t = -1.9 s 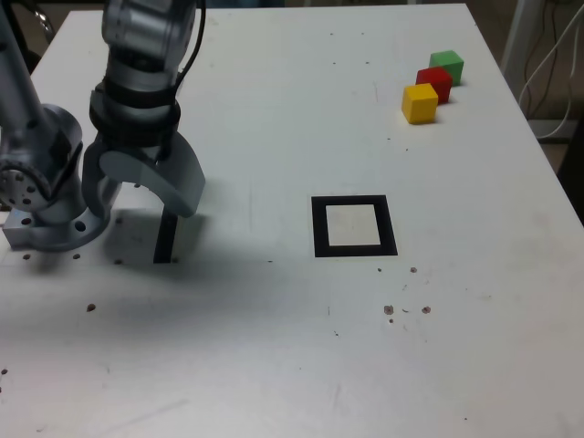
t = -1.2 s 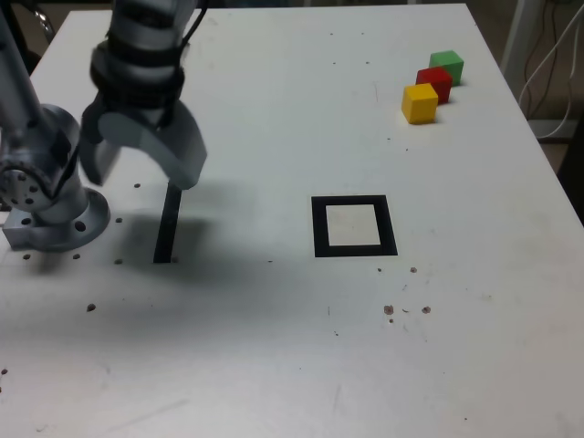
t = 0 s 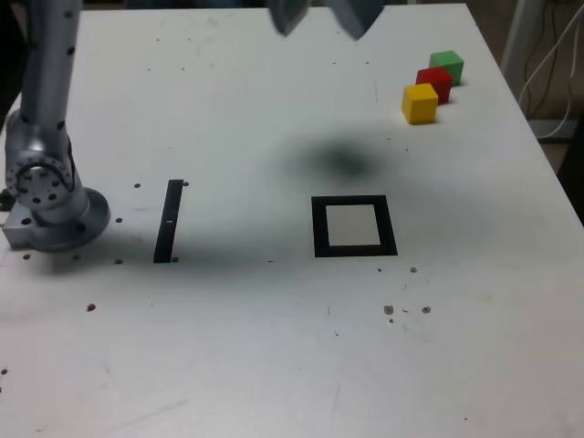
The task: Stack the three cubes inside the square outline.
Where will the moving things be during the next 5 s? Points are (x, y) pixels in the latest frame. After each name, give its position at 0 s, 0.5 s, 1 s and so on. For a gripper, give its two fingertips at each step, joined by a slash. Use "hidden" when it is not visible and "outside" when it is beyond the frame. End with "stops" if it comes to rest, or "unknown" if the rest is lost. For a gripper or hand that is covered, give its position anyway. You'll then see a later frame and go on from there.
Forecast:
gripper: (364, 60)/(297, 28) (422, 39)/(361, 9) (460, 62)/(404, 33) (462, 94)/(409, 64) (459, 110)/(410, 80) (451, 115)/(411, 90) (447, 111)/(417, 94) (450, 109)/(421, 94) (450, 98)/(424, 85) (463, 109)/(422, 89) (446, 101)/(424, 91)

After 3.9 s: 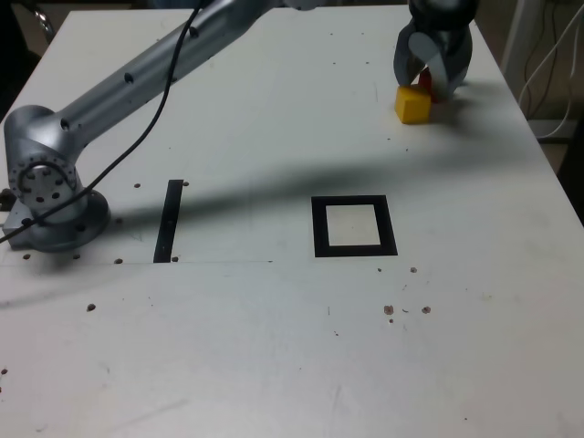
red cube: (433, 85) (432, 85) (432, 84) (432, 84) (430, 78) (420, 55) (410, 31) (374, 84) (331, 155) (319, 202) (347, 202)
gripper: (451, 98)/(424, 85) (466, 109)/(423, 88) (449, 103)/(423, 91) (439, 97)/(424, 90) (437, 87)/(428, 84) (439, 18)/(430, 16) (421, 28)/(411, 27) (343, 106)/(331, 106) (270, 202)/(258, 199) (318, 219)/(306, 217) (346, 219)/(333, 217)

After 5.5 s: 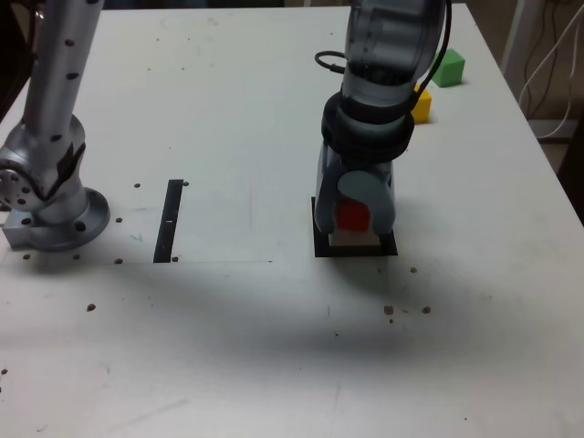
gripper: (371, 227)/(340, 223) (406, 237)/(327, 222) (406, 165)/(323, 152) (409, 96)/(332, 78) (422, 93)/(359, 63) (435, 113)/(380, 81) (437, 126)/(387, 95) (429, 127)/(387, 104) (430, 128)/(396, 111) (419, 121)/(399, 112) (419, 119)/(403, 112)

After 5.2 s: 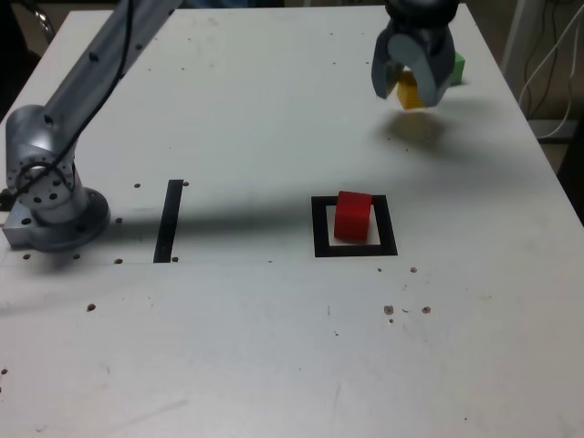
yellow cube: (414, 89) (398, 78) (373, 111) (352, 153) (349, 173) (351, 185) (353, 187) (356, 191) stops
gripper: (420, 103)/(403, 96) (403, 75)/(384, 69) (371, 133)/(350, 125) (356, 171)/(334, 163) (352, 189)/(331, 181) (355, 202)/(333, 194) (355, 201)/(334, 193) (356, 210)/(334, 201) (390, 221)/(334, 199) (403, 216)/(324, 184) (402, 146)/(329, 112)

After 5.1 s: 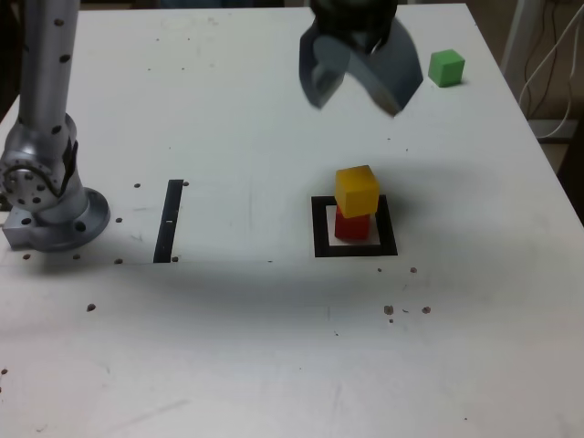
green cube: (446, 68) (446, 68) (446, 68) (446, 68) (446, 68) (446, 68) (446, 68) (444, 68) (441, 67) (439, 67) (432, 69)
gripper: (404, 134)/(332, 100) (430, 80)/(365, 45) (448, 49)/(386, 19) (469, 68)/(411, 40) (473, 77)/(418, 49) (474, 84)/(423, 59) (478, 88)/(430, 67) (464, 85)/(432, 71) (456, 80)/(434, 71) (450, 78)/(434, 71) (444, 81)/(428, 75)

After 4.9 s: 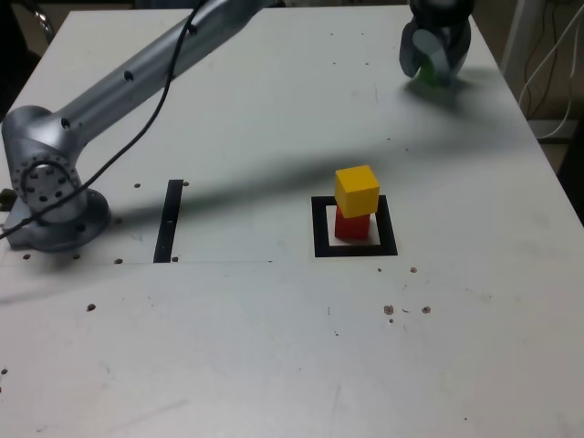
green cube: (436, 68) (415, 72) (376, 78) (348, 75) (348, 104) (353, 140) (357, 152) (358, 158) (357, 163) stops
gripper: (447, 80)/(431, 73) (440, 71)/(422, 66) (372, 113)/(352, 105) (356, 66)/(332, 61) (357, 122)/(332, 116) (362, 158)/(338, 149) (363, 173)/(340, 165) (368, 178)/(343, 169) (399, 191)/(335, 166) (411, 185)/(327, 152) (328, 150)/(244, 119)

